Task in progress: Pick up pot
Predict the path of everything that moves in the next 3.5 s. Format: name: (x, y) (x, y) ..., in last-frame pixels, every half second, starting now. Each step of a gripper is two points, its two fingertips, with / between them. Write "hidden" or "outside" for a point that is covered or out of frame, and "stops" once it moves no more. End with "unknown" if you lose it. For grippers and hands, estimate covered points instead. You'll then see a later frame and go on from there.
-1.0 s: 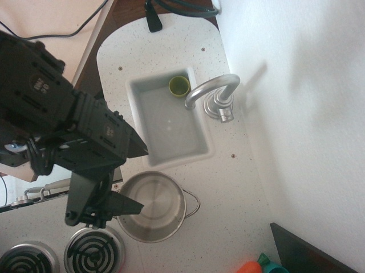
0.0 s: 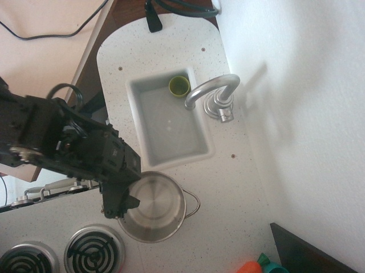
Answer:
steel pot: (151, 206) (151, 206) (151, 206) (151, 206) (151, 206) (149, 205) (125, 201) (110, 202)
black robot gripper: (140, 177)/(140, 202) (131, 159)/(133, 183) (133, 155)/(132, 180) (137, 163)/(138, 188) (127, 168)/(132, 185) (128, 160)/(134, 184) (116, 157)/(121, 179) (117, 167)/(113, 177)

